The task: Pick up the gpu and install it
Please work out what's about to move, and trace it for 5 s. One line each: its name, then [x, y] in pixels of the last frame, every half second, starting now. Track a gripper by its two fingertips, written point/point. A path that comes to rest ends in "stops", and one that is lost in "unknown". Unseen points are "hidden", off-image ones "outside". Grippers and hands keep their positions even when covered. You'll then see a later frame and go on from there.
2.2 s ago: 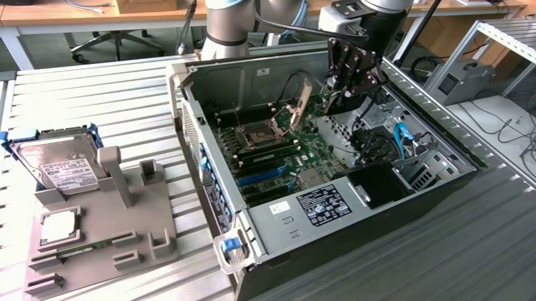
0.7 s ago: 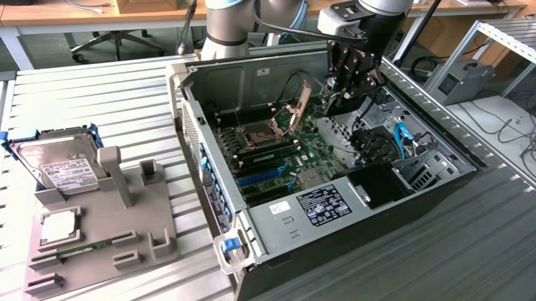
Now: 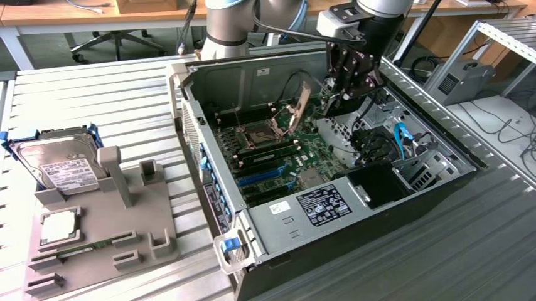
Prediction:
graphics card with metal bracket: [323, 100] [323, 101] [322, 102] [322, 102] [322, 103] [320, 106] [318, 108] [317, 111] stops
gripper: [335, 97]/[340, 103] [335, 98]/[340, 103] [335, 98]/[340, 104] [334, 99]/[339, 105] [334, 99]/[339, 105] [333, 101]/[338, 107] [330, 105]/[335, 111] [328, 108]/[333, 114] stops

